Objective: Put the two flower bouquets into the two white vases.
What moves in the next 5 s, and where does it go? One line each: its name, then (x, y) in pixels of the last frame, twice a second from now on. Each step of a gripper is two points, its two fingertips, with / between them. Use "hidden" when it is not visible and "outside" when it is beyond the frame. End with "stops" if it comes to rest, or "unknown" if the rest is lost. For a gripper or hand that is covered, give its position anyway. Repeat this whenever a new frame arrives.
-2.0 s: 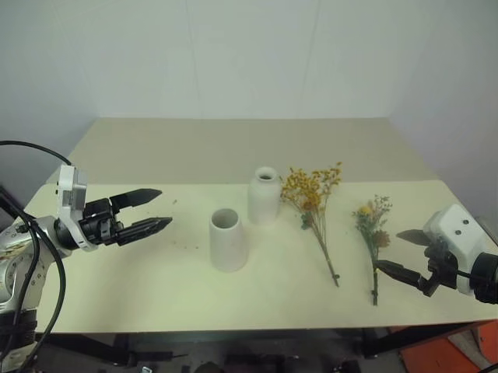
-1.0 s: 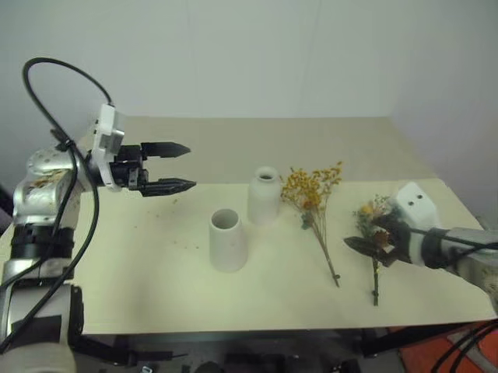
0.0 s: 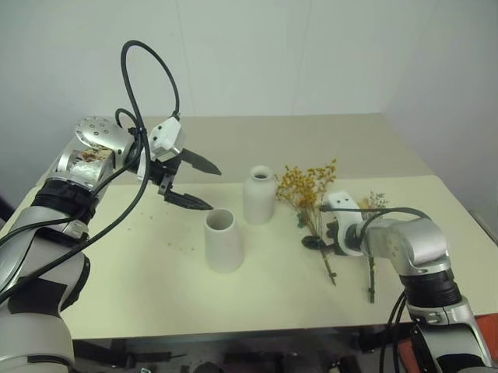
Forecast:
yellow flower bouquet: (314, 210) (314, 204) (335, 145) (317, 51) (282, 44) (275, 74) (262, 104) (251, 131) stops
left gripper: (222, 173)/(213, 208) (216, 174)/(207, 209) (206, 163)/(201, 200) (174, 186)/(175, 215) (170, 184)/(174, 214) (172, 182)/(178, 212) (173, 181)/(180, 210) (176, 180)/(183, 209) (181, 161)/(188, 194) (207, 177)/(202, 217) (229, 191)/(216, 236)
right gripper: (326, 226)/(302, 241) (317, 229)/(311, 233) (336, 176)/(331, 179) (307, 88)/(301, 88) (263, 80)/(257, 78) (263, 99)/(250, 99) (264, 116)/(241, 119) (265, 134)/(234, 141) (324, 127)/(287, 137) (351, 184)/(322, 200) (372, 231)/(349, 247)

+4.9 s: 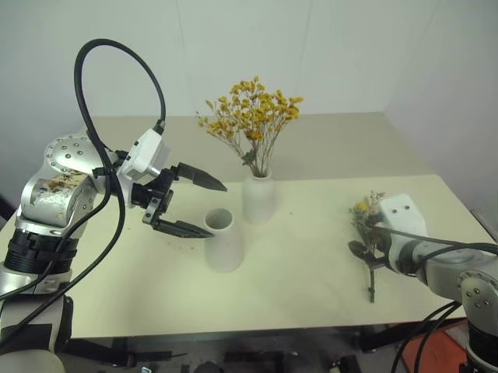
mixed bouquet with pine cone: (371, 237) (371, 237) (363, 235) (386, 188) (419, 111) (320, 82) (238, 80) (207, 106) (196, 133) (208, 159) (216, 190)
left gripper: (227, 190)/(215, 235) (237, 192)/(223, 237) (238, 191)/(225, 236) (220, 172)/(213, 218) (204, 172)/(203, 214) (180, 183)/(179, 220) (162, 195)/(163, 231) (159, 201)/(161, 236) (158, 202)/(161, 238) (164, 200)/(167, 235) (168, 200)/(171, 235)
right gripper: (372, 227)/(349, 244) (373, 246)/(352, 258) (370, 244)/(362, 249) (395, 205)/(389, 208) (403, 154)/(397, 155) (315, 135)/(308, 138) (242, 134)/(237, 137) (216, 155)/(211, 158) (204, 179)/(198, 183) (225, 187)/(202, 205) (255, 202)/(230, 225)

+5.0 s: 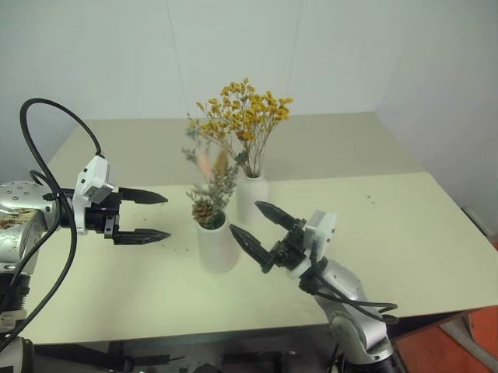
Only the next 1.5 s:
left gripper: (168, 200)/(171, 235) (174, 208)/(175, 243) (170, 210)/(172, 244) (161, 211)/(165, 246)
right gripper: (255, 202)/(230, 225) (315, 211)/(291, 235) (378, 212)/(352, 241) (374, 226)/(355, 261)

